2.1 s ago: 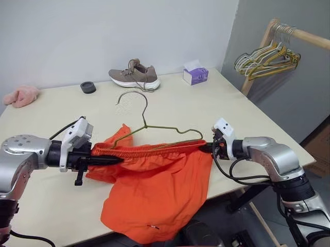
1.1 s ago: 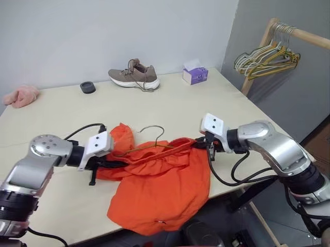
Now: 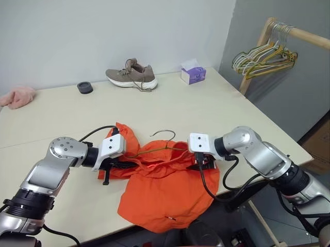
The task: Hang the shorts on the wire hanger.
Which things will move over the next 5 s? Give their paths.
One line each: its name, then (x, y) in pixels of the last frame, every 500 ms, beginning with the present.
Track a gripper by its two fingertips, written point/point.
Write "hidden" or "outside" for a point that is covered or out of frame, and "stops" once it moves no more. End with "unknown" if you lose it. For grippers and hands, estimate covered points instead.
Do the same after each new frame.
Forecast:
orange shorts: (162, 179) (164, 178) (171, 176) (189, 168) (216, 170) (224, 167) (218, 171) (214, 173) (213, 173) stops
olive green wire hanger: (164, 152) (168, 151) (178, 146) (218, 131) (260, 134) (266, 133) (242, 144) (229, 152) (224, 153) (223, 155) (223, 159)
left gripper: (138, 164)/(138, 165) (141, 162)/(141, 164) (128, 140)/(133, 157) (136, 129)/(143, 150) (161, 121)/(167, 140) (170, 116)/(176, 135) (170, 117)/(176, 137) (169, 131)/(170, 154) (174, 142)/(173, 160) (174, 148)/(174, 152) (174, 149)/(174, 152)
right gripper: (188, 152)/(186, 168) (186, 154)/(185, 159) (195, 154)/(195, 156) (225, 149)/(224, 150) (258, 158)/(258, 159) (268, 156)/(267, 158) (258, 161)/(257, 163) (252, 165)/(251, 167) (249, 166)/(248, 168) (248, 166)/(247, 168) (246, 168)/(245, 170)

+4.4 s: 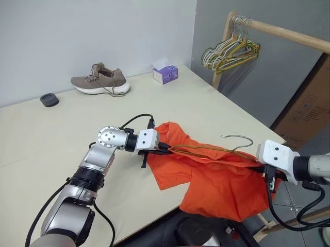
orange shorts: (212, 173) (212, 173) (206, 172) (202, 173) (201, 173) (199, 173) (199, 174) (198, 174) (197, 174) stops
olive green wire hanger: (222, 153) (226, 160) (211, 155) (201, 155) (199, 153) (196, 153) (194, 152) (192, 152) (190, 154) (186, 151) (183, 145)
left gripper: (174, 148)/(174, 152) (174, 149)/(173, 152) (176, 149)/(175, 152) (174, 153)/(173, 156) (175, 147)/(173, 170) (176, 143)/(174, 169) (176, 144)/(174, 169) (172, 148)/(172, 163) (170, 156)/(170, 161) (167, 154)/(167, 157) (164, 149)/(164, 151)
right gripper: (247, 165)/(247, 167) (249, 170)/(248, 172) (234, 163)/(233, 165) (225, 161)/(224, 163) (223, 160)/(222, 162) (221, 159)/(220, 161) (220, 158)/(219, 160) (218, 157)/(218, 160) (212, 154)/(214, 166) (221, 154)/(220, 168) (233, 156)/(230, 165)

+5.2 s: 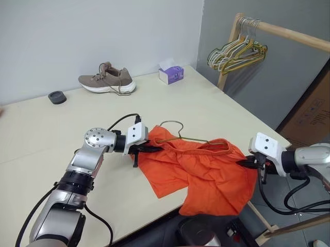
orange shorts: (197, 171) (196, 171) (196, 171) (198, 169) (201, 167) (218, 163) (284, 150) (311, 131) (311, 137) (312, 139) (313, 142)
olive green wire hanger: (181, 142) (181, 144) (181, 145) (191, 140) (202, 132) (238, 118) (324, 109) hidden hidden hidden hidden
left gripper: (163, 147)/(163, 149) (161, 150)/(161, 152) (161, 150)/(161, 152) (156, 142)/(157, 148) (148, 130)/(151, 142) (161, 127)/(165, 143) (189, 116)/(197, 140) (197, 110)/(206, 135) (208, 102)/(219, 129) (215, 101)/(226, 127) (219, 102)/(230, 128)
right gripper: (238, 157)/(236, 162) (236, 145)/(232, 164) (223, 144)/(220, 165) (226, 149)/(225, 162) (233, 153)/(232, 159) (259, 153)/(259, 154) (316, 153)/(316, 155) outside outside outside outside

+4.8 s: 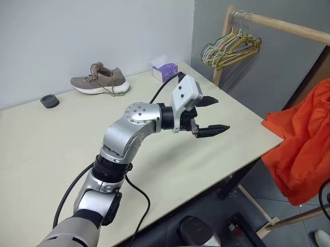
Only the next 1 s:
left gripper: (219, 101)/(230, 127) (218, 103)/(229, 129) (149, 110)/(170, 118)

